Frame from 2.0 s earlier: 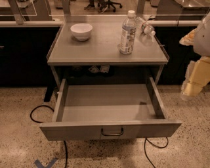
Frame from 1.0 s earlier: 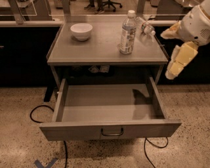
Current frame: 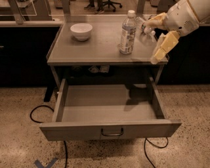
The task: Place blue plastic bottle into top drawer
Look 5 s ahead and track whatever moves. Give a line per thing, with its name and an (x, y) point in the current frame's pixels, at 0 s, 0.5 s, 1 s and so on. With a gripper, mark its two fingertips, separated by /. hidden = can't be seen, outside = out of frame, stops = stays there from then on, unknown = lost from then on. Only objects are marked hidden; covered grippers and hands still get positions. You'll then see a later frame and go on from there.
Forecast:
clear bottle with blue label: (128, 34) (128, 34) (128, 34) (128, 34) (128, 34) (128, 34) (128, 34) (122, 34) (121, 34) (120, 36) (117, 36)
gripper: (153, 62)/(145, 24) (148, 53)/(144, 17) (147, 46)/(147, 10) (145, 47)/(145, 13) (140, 50)/(145, 22) (137, 52)/(141, 25) (127, 56)/(132, 32) (118, 60)/(123, 39) (116, 59)/(122, 39) (115, 56)/(118, 42) (113, 55)/(115, 42)

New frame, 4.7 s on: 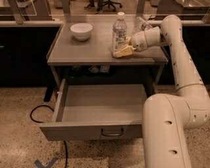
clear bottle with blue label: (119, 36) (115, 36) (118, 33) (140, 14) (150, 8) (153, 7) (160, 17) (166, 32) (167, 45) (161, 71) (150, 82)
gripper: (115, 55)/(117, 43) (112, 55)/(114, 42) (117, 54)/(118, 40) (133, 41)/(137, 23) (141, 38)/(145, 18) (144, 40)/(148, 19) (149, 51)/(155, 30) (154, 66)/(160, 44) (154, 76)/(160, 55) (149, 97)/(155, 79) (141, 104)/(146, 87)

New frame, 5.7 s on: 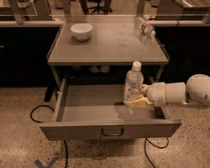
clear bottle with blue label: (134, 85) (134, 85) (131, 88) (127, 91) (122, 92) (120, 94) (118, 96) (117, 96) (117, 96) (119, 97) (122, 97)
gripper: (127, 104)/(131, 89) (126, 102)/(131, 87) (124, 103)/(128, 90) (122, 106)/(125, 93) (119, 106)/(121, 94) (118, 109)/(119, 97) (117, 110)/(118, 98) (116, 111)/(117, 99) (116, 111)/(117, 99) (117, 113)/(118, 98) (119, 118)/(122, 93)

